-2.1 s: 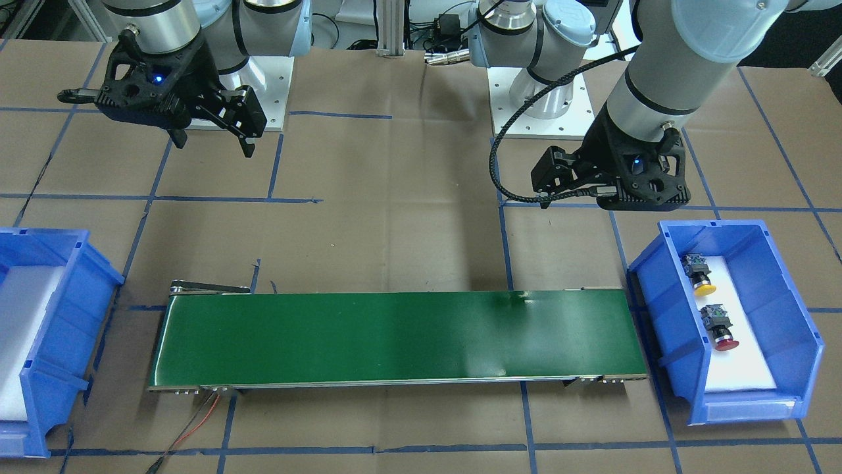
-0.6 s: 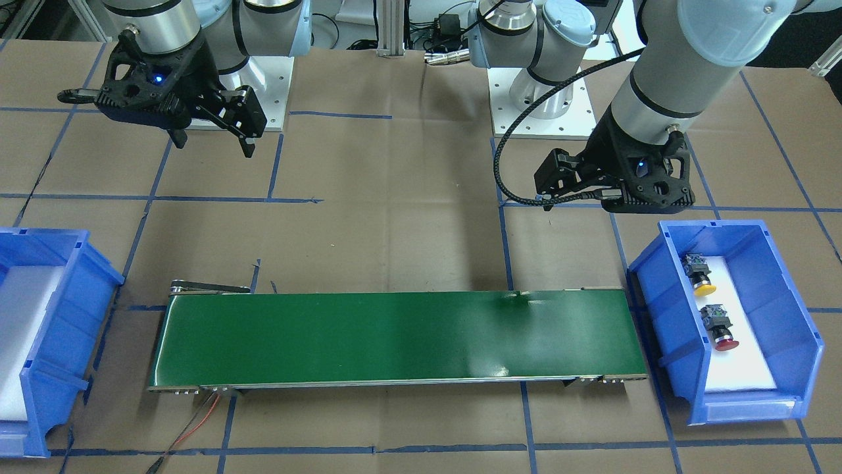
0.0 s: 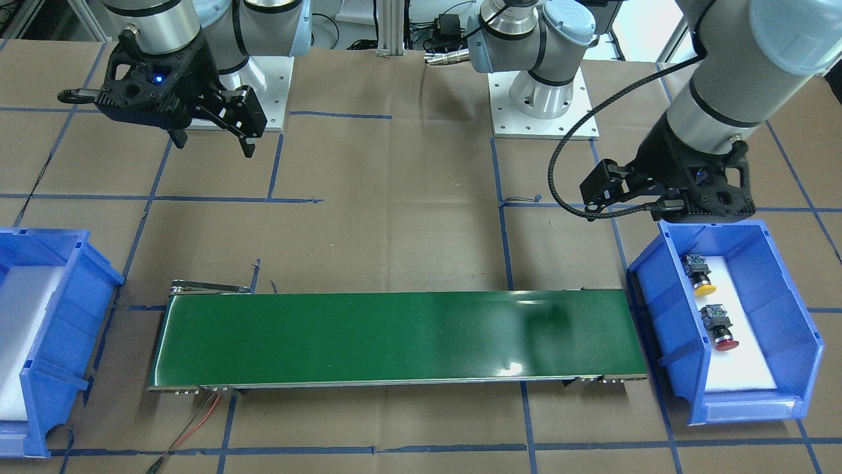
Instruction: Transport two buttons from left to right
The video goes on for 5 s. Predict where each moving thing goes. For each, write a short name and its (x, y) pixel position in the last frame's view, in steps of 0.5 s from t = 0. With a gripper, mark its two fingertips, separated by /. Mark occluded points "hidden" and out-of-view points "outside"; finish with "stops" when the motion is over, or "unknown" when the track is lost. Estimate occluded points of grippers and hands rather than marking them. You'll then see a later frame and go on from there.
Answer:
yellow push button: (699, 275) (699, 275) (699, 275) (699, 275) (699, 275) (699, 275) (699, 274) (703, 269) (707, 264) (709, 260) (700, 264)
robot's left gripper: (675, 219)/(617, 220) (750, 222)/(693, 221) (807, 223)/(753, 219) (796, 234)/(745, 229) (763, 251)/(714, 248) (738, 264)/(692, 261) (722, 280)/(679, 277) (715, 281)/(677, 279) (702, 277)/(684, 276) (733, 254)/(713, 253) (768, 248)/(746, 247)

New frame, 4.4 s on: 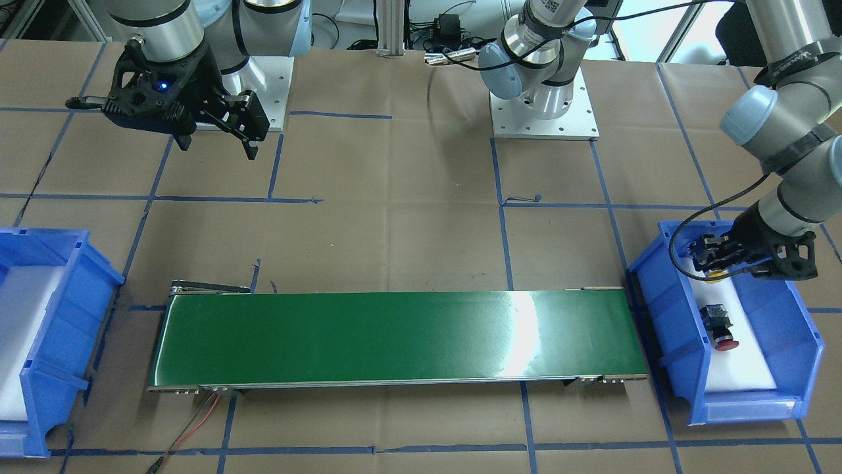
yellow push button: (710, 259) (701, 263) (693, 267) (681, 273) (637, 295) (592, 318) (562, 331) (549, 333) (536, 333) (522, 333) (509, 333)
robot's left gripper: (724, 261)/(705, 260) (769, 245)/(747, 244) (726, 269)/(702, 268) (648, 292)/(624, 291) (595, 325)/(573, 324) (584, 335)/(562, 334) (599, 335)/(552, 331) (622, 313)/(566, 310) (636, 278)/(577, 275) (688, 280)/(629, 279) (760, 282)/(705, 280)

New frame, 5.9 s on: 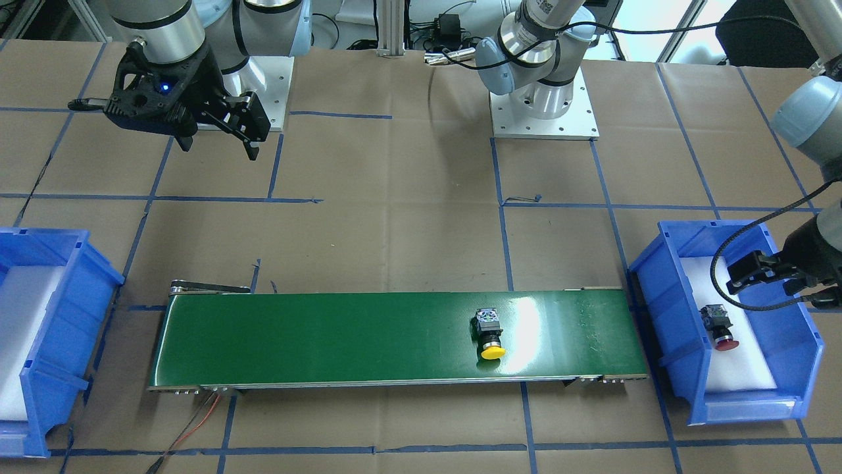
yellow push button: (488, 333) (480, 333) (463, 334) (446, 334) (430, 335) (417, 335) (402, 336) (388, 336) (374, 336) (360, 336) (346, 336)
red push button: (718, 327) (718, 327) (718, 327) (718, 327) (721, 327) (733, 328) (749, 312) (765, 290) (726, 289) (659, 298) (624, 308)
robot's left gripper: (779, 295)/(728, 294) (761, 308)/(712, 307) (740, 318)/(693, 317) (741, 325)/(694, 324) (732, 327)/(699, 326) (735, 328)/(713, 328) (773, 311)/(749, 310) (791, 279)/(765, 278) (733, 294)/(707, 293) (656, 298)/(630, 297) (631, 304)/(606, 303)
robot's right gripper: (252, 156)/(191, 147) (252, 156)/(191, 147) (252, 156)/(191, 147) (252, 156)/(191, 147) (252, 156)/(191, 147) (252, 156)/(191, 147) (252, 156)/(191, 147) (250, 157)/(189, 147) (253, 171)/(192, 162) (255, 236)/(194, 228) (270, 266)/(212, 260)

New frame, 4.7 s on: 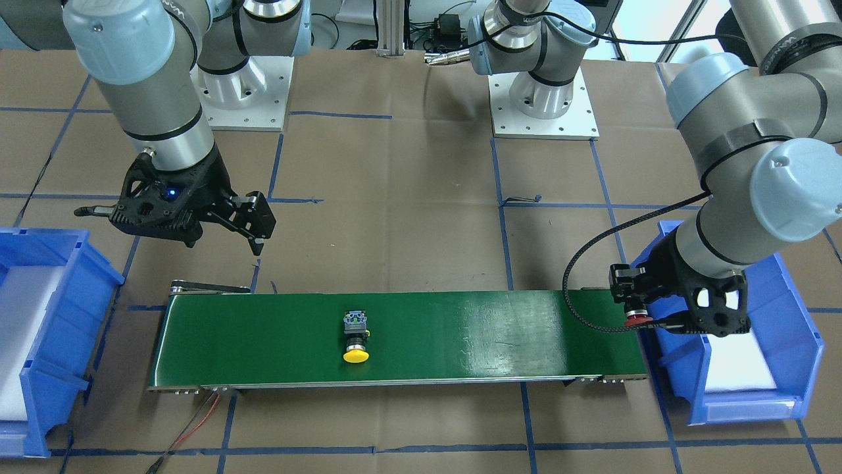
yellow push button: (355, 336) (341, 336) (327, 337) (312, 337) (300, 338) (287, 338) (270, 337) (225, 328) (179, 318) (143, 311) hidden
red push button: (633, 302) (618, 311) (604, 321) (590, 330) (578, 330) (567, 330) (555, 330) (541, 330) (528, 330) (515, 331) (504, 331)
robot's left gripper: (643, 298)/(617, 298) (624, 312)/(600, 312) (611, 326)/(588, 326) (617, 326)/(582, 326) (638, 314)/(585, 314) (640, 267)/(585, 266) (622, 207)/(563, 205) (617, 194)/(559, 192) (604, 193)/(545, 191) stops
robot's right gripper: (256, 250)/(195, 242) (273, 277)/(217, 271) (267, 284)/(214, 276) (266, 306)/(213, 298) (269, 330)/(216, 323) (281, 338)/(229, 331) (287, 339)/(236, 333) (287, 340)/(241, 334) (261, 332)/(235, 330) (131, 301)/(98, 300) outside

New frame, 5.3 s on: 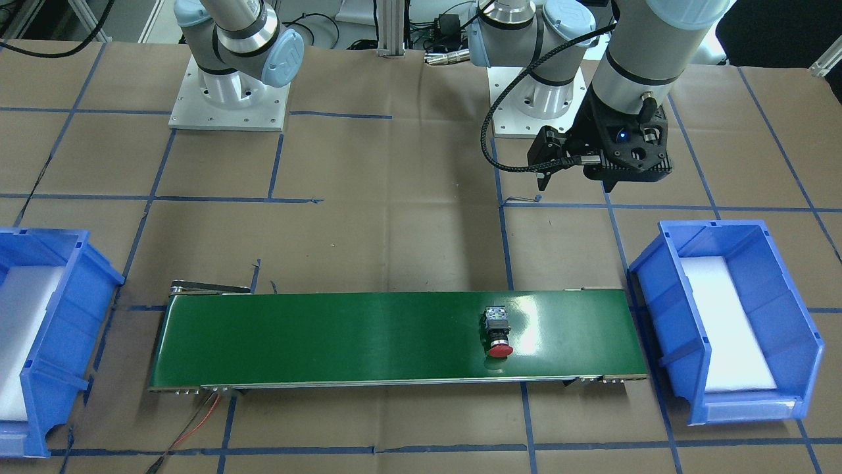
yellow push button: hidden (4, 305) (10, 305) (20, 304) (29, 304) stops
red push button: (497, 332) (483, 332) (471, 332) (460, 332) (443, 333) (429, 333) (416, 333) (401, 334) (386, 334) (371, 334) (357, 334)
robot's right gripper: outside (3, 302)/outside (27, 304)/outside (47, 301)/(21, 303) (47, 300)/(21, 301) (48, 299)/(4, 301) (21, 287)/outside (18, 255)/outside (70, 241)/outside (162, 234)/(95, 227) (230, 231)/(171, 227)

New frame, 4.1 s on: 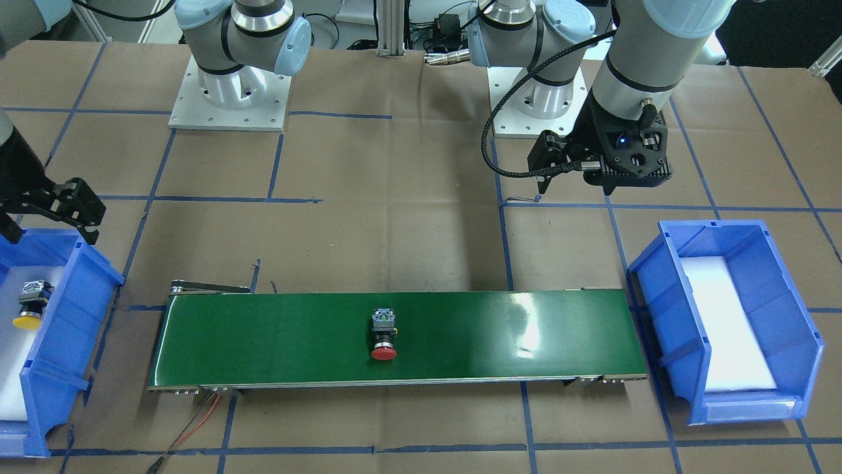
red push button: (383, 334) (368, 334) (354, 334) (340, 334) (325, 334) (306, 335) (287, 336) (268, 337) (252, 333) (243, 330) hidden
robot's right gripper: (87, 240)/(15, 238) (184, 232)/(119, 226) (233, 232)/(175, 229) (240, 256)/(182, 256) (242, 293)/(184, 295) (273, 306)/(218, 309) (290, 320)/(237, 325) (289, 330)/(240, 332) (270, 324)/(242, 325) (244, 319)/(219, 319) (110, 310)/(80, 310)

